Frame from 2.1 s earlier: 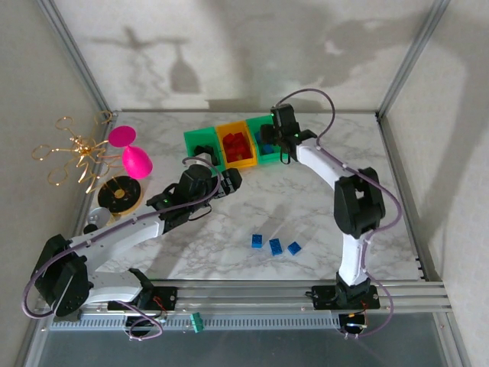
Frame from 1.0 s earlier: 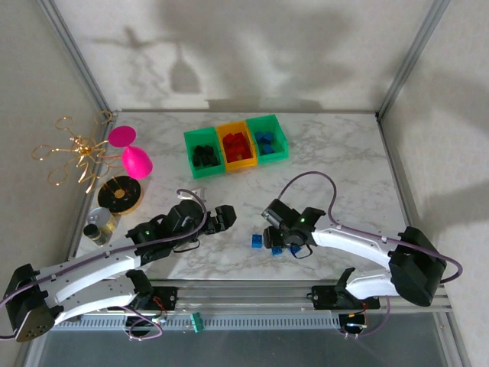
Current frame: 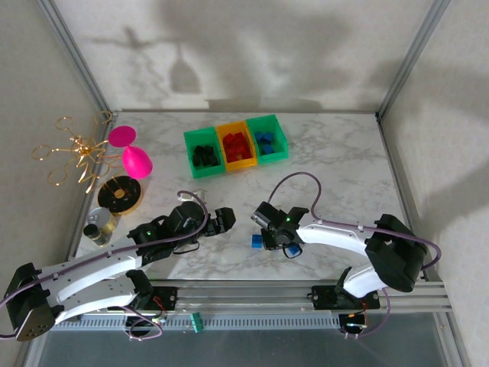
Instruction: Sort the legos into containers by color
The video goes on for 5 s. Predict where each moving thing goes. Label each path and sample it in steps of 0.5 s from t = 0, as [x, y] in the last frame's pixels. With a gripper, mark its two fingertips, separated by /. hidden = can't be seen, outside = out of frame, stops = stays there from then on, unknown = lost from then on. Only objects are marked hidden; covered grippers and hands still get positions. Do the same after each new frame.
robot's left gripper: [209, 219]/[232, 213] [211, 200]/[234, 193] [207, 182]/[230, 173] [209, 176]/[232, 168] [216, 186]/[238, 180] [219, 212]/[241, 209] [221, 220]/[244, 217] [220, 220]/[243, 217] [219, 216]/[242, 214] [217, 190]/[241, 185] [214, 176]/[239, 169]
robot's right gripper: [269, 242]/[277, 241] [273, 189]/[281, 189] [269, 142]/[276, 142] [263, 134]/[275, 133] [274, 162]/[292, 163] [280, 224]/[299, 224] [282, 251]/[298, 251] [282, 248]/[295, 248] [278, 232]/[286, 231] [274, 165]/[282, 166] [272, 137]/[281, 137]

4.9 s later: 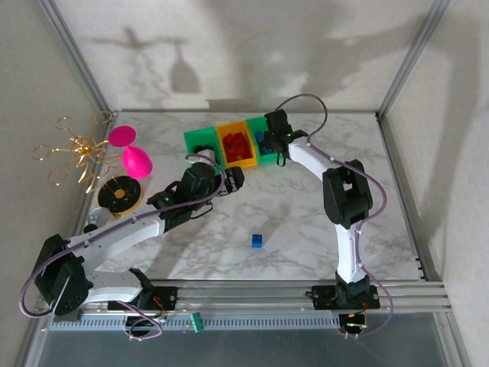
blue lego brick: [257, 241] [257, 241] [257, 241] [257, 241] hidden hidden hidden hidden hidden hidden [267, 129]
robot's left gripper: [214, 177]/[238, 171] [217, 176]/[242, 171] [216, 186]/[240, 183] [209, 207]/[233, 203] [199, 217]/[222, 212] [199, 218]/[221, 212] [198, 216]/[220, 211] [200, 190]/[224, 183] [197, 176]/[221, 168] [191, 171]/[216, 164] [138, 176]/[165, 164]
robot's right gripper: [272, 140]/[280, 140] [268, 134]/[280, 134] [261, 166]/[277, 165] [253, 205]/[273, 204] [244, 240]/[267, 239] [250, 241]/[264, 240] [252, 232]/[261, 231] [271, 163]/[279, 164] [267, 127]/[275, 128] [263, 125]/[281, 125] [329, 142]/[356, 151]

